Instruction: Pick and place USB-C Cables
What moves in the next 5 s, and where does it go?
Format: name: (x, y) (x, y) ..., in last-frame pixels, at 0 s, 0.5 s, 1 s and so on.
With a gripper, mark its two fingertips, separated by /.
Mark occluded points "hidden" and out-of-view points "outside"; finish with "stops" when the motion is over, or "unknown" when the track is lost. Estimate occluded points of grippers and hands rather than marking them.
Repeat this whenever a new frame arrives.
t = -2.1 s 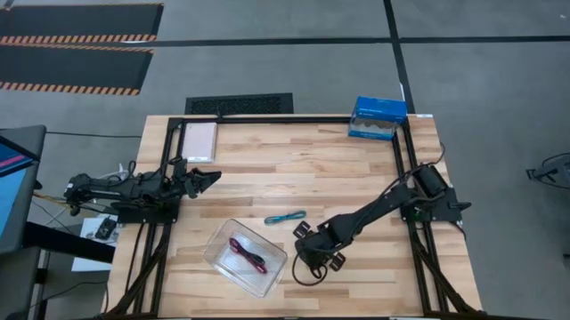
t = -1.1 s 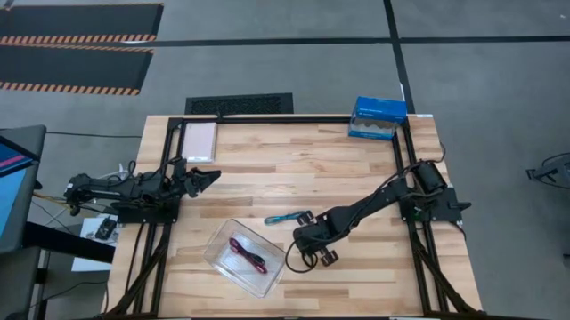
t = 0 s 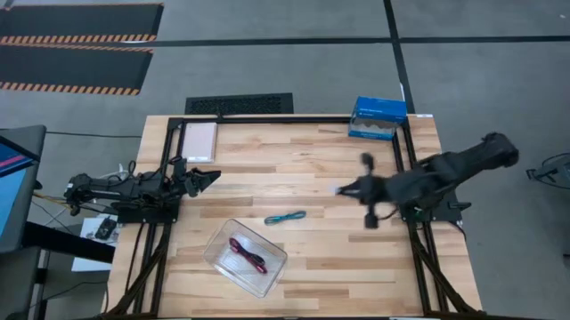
white coiled cable: (338, 191) (353, 196) (330, 223) (289, 248) (252, 258) (244, 250) (245, 251) (250, 250) (251, 250) stops
right gripper: (337, 189)/(337, 193) (349, 196)/(349, 200) (325, 223)/(325, 227) (285, 248)/(286, 251) (248, 258)/(249, 261) (241, 251)/(241, 255) (242, 252)/(241, 256) (247, 252)/(246, 255) (249, 252)/(248, 255) (252, 251)/(250, 255) (254, 251)/(252, 254)

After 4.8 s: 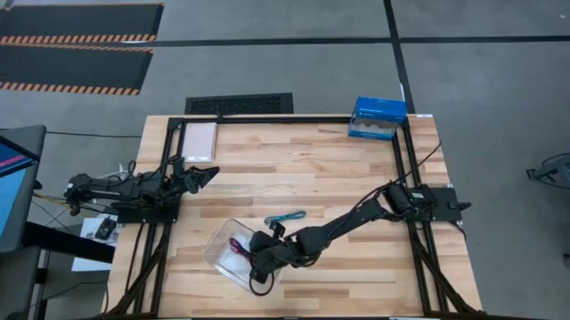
right gripper: (254, 251)/(252, 254) (254, 251)/(252, 254) (252, 248)/(250, 252) (254, 245)/(250, 253) (254, 244)/(248, 255) (251, 244)/(246, 257) (256, 236)/(254, 252) (302, 199)/(300, 215) (332, 190)/(329, 202) (321, 202)/(320, 212) (297, 205)/(297, 217)

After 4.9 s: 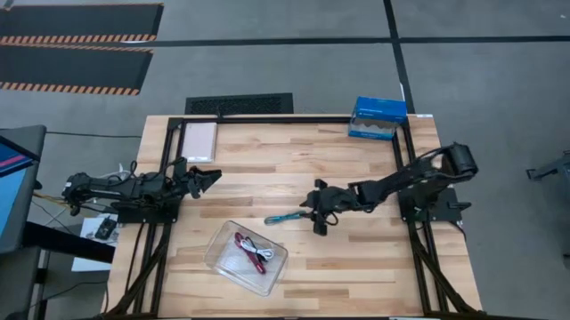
teal coiled cable: (285, 217) (285, 217) (285, 217) (285, 216) (285, 213) (284, 206) (289, 190) (314, 172) (321, 181) (328, 190) (306, 210)
right gripper: (299, 204)/(299, 216) (286, 206)/(287, 221) (283, 209)/(284, 224) (281, 211)/(282, 221) (281, 211)/(281, 215) (281, 204)/(281, 207) (287, 188)/(287, 192) (313, 171)/(313, 174) (320, 180)/(320, 184) (326, 189)/(326, 193) (304, 208)/(304, 212)

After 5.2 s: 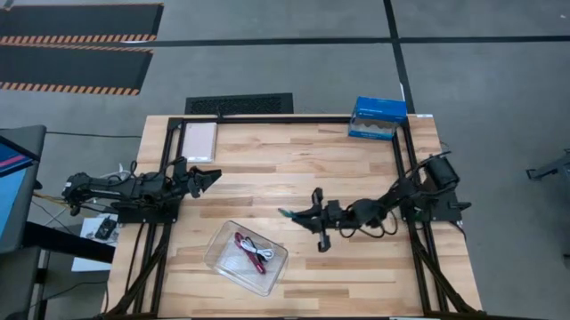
teal coiled cable: (295, 219) (264, 240) (259, 239) (255, 237) (252, 237) (250, 242) (246, 250) (244, 254) (241, 259) (243, 256) (244, 252)
right gripper: (292, 217)/(292, 220) (262, 238)/(263, 242) (258, 237)/(258, 240) (255, 235)/(254, 239) (253, 235)/(252, 238) (252, 240)/(250, 243) (246, 248)/(245, 251) (243, 252)/(242, 255) (240, 256)/(240, 260) (241, 254)/(240, 258) (241, 251)/(240, 254)

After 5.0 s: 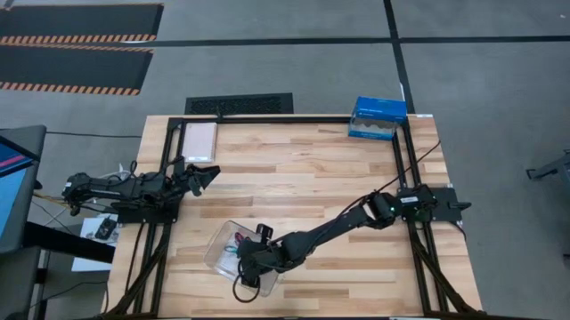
left gripper: (219, 167)/(220, 171) (219, 167)/(220, 171) (219, 167)/(220, 171) (219, 167)/(220, 171) (219, 167)/(220, 171) (219, 167)/(220, 171) (219, 167)/(220, 171) (220, 168)/(221, 171) (221, 172)/(221, 176) (222, 176)/(221, 182) (220, 182)/(216, 190)
right gripper: (241, 251)/(240, 254) (241, 252)/(240, 255) (243, 251)/(241, 255) (244, 251)/(242, 256) (245, 251)/(243, 256) (245, 250)/(241, 260) (245, 248)/(240, 263) (240, 248)/(237, 265) (268, 221)/(268, 238) (308, 189)/(310, 204) (363, 161)/(363, 173)

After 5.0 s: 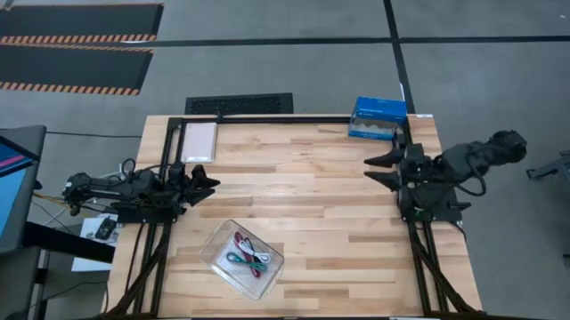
right gripper: (363, 161)/(363, 173) (386, 158)/(387, 166) (375, 166)/(375, 175) (363, 178)/(363, 187) (360, 185)/(360, 196) (359, 192)/(361, 202) (359, 199)/(361, 209) stops

